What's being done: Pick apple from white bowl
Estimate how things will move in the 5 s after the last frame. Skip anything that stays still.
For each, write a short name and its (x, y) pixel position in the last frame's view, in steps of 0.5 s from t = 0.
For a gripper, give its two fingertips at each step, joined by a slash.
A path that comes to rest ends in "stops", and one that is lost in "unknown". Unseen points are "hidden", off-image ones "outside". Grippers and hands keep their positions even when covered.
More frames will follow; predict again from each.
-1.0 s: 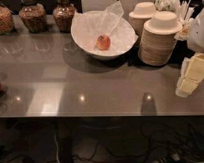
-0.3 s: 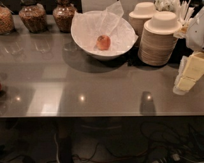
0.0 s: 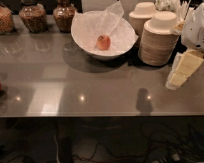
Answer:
robot gripper: (172, 88)/(170, 86) (152, 75)/(151, 73) (137, 64)/(136, 62) (123, 54)/(123, 52) (115, 51)/(115, 48) (110, 49)/(110, 45) (104, 44)/(105, 40) (100, 42)/(102, 38) (100, 47)/(102, 40) (101, 50)/(103, 41) (101, 52)/(103, 42)

